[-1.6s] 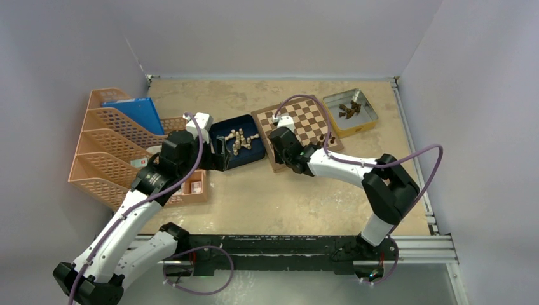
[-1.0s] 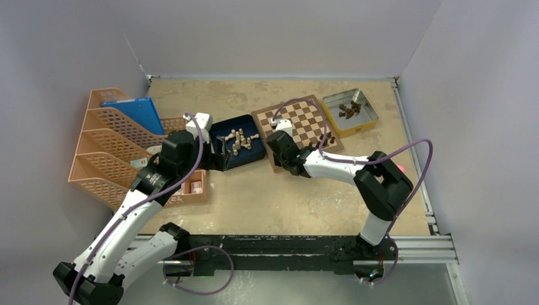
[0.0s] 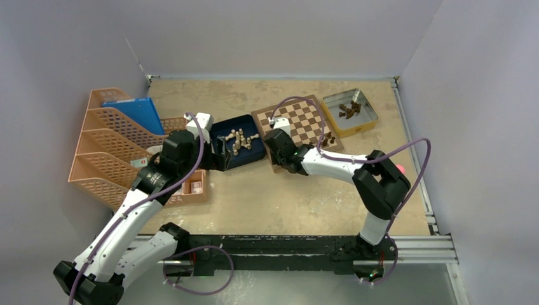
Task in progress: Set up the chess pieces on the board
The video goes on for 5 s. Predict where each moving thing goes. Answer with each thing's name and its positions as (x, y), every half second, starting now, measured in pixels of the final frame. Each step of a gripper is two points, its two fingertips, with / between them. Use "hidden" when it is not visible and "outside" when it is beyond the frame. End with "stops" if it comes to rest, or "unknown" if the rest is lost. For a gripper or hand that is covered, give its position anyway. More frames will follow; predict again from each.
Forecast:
tall dark chess piece: (344, 108) (344, 108) (344, 108) hidden hidden hidden hidden hidden hidden hidden (281, 127)
robot's left gripper: (208, 149)/(231, 155) (209, 150)/(231, 155) (211, 151)/(233, 156) (214, 152)/(235, 158) (215, 152)/(236, 158) (214, 152)/(235, 158) (214, 152)/(235, 158) (213, 152)/(235, 157) (222, 152)/(242, 157) (244, 148)/(258, 150) (259, 141)/(269, 141)
robot's right gripper: (275, 155)/(282, 153) (272, 143)/(280, 141) (304, 106)/(312, 107) (341, 105)/(347, 107) (342, 100)/(349, 101) (339, 103)/(347, 102) (344, 105)/(350, 105) (346, 103)/(349, 103) (352, 81)/(355, 81) (310, 104)/(312, 104) (277, 117)/(279, 118)

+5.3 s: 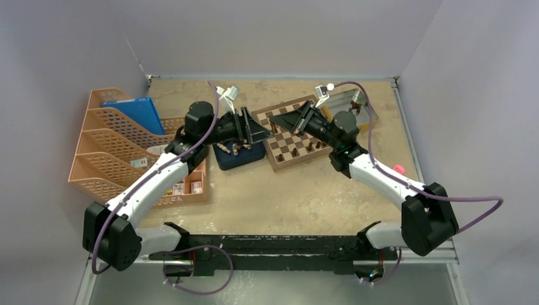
tall dark chess piece: (274, 128) (271, 127) (261, 131) (254, 138) (252, 140) (251, 141) (279, 132) hidden hidden hidden hidden
robot's left gripper: (265, 134)/(273, 134) (273, 131)/(276, 132) (263, 139)/(265, 140) (254, 148)/(256, 150) (254, 151)/(256, 153) (252, 150)/(255, 153) (240, 146)/(255, 157) (232, 155)/(250, 164) (226, 154)/(244, 165) stops
robot's right gripper: (271, 117)/(272, 118) (269, 118)/(269, 119) (267, 126)/(270, 125) (263, 134)/(266, 129) (252, 144)/(255, 140) (252, 140)/(254, 139) (278, 124)/(280, 123) (303, 127)/(307, 127) (307, 137)/(310, 137) (305, 139)/(308, 140) (304, 143)/(307, 143)

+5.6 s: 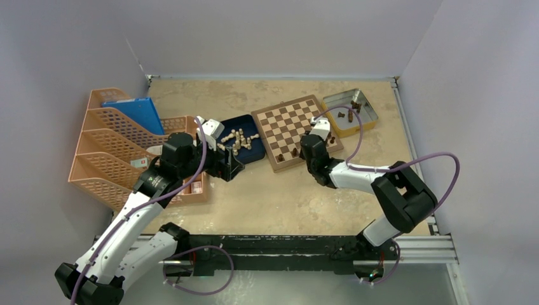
robot's right gripper: (304, 143)/(307, 143) (302, 144)/(305, 144) (302, 143)/(306, 144) (302, 144)/(307, 145) (300, 144)/(306, 144) (292, 128)/(303, 129) (327, 92)/(336, 96) (356, 101)/(362, 103) (360, 102)/(364, 104) (358, 107)/(362, 109) (360, 107)/(362, 108)

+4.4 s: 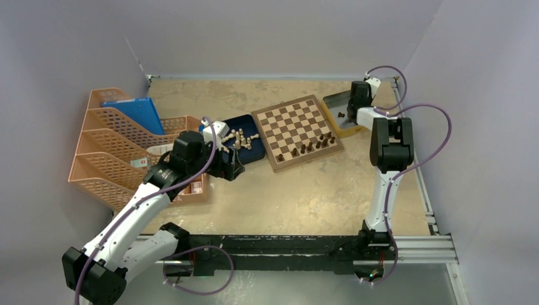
robot's right gripper: (357, 107)/(362, 109) (359, 108)/(361, 109) (363, 96)/(365, 97) (344, 101)/(346, 102) (321, 115)/(323, 115) (316, 123)/(319, 123) (312, 127)/(315, 128) (312, 131)/(316, 131) stops

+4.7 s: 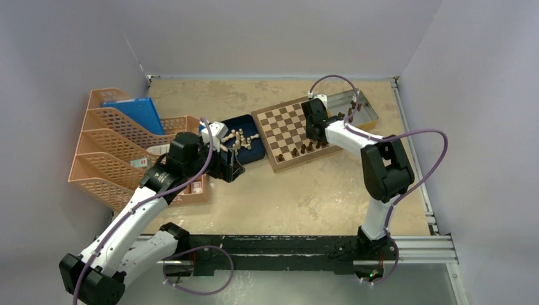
robot's right gripper: (314, 133)/(316, 133) (314, 135)/(316, 135) (314, 135)/(316, 135) (312, 135)/(316, 135) (313, 127)/(317, 127) (345, 97)/(349, 99) (343, 106)/(346, 108) (344, 104)/(346, 107) (342, 109)/(345, 115) stops

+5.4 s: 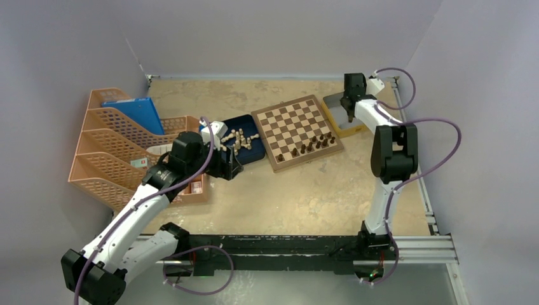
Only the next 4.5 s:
robot's left gripper: (226, 161)/(242, 167) (234, 154)/(248, 156) (246, 133)/(257, 133) (231, 147)/(243, 150) (222, 152)/(235, 155) stops
robot's right gripper: (348, 104)/(349, 105) (314, 99)/(316, 100) (284, 114)/(285, 114) (279, 126)/(281, 125) (280, 135)/(282, 134) (281, 136)/(283, 135) (280, 130)/(283, 129) (280, 135)/(285, 133) (282, 136)/(284, 135) (289, 138)/(290, 137)

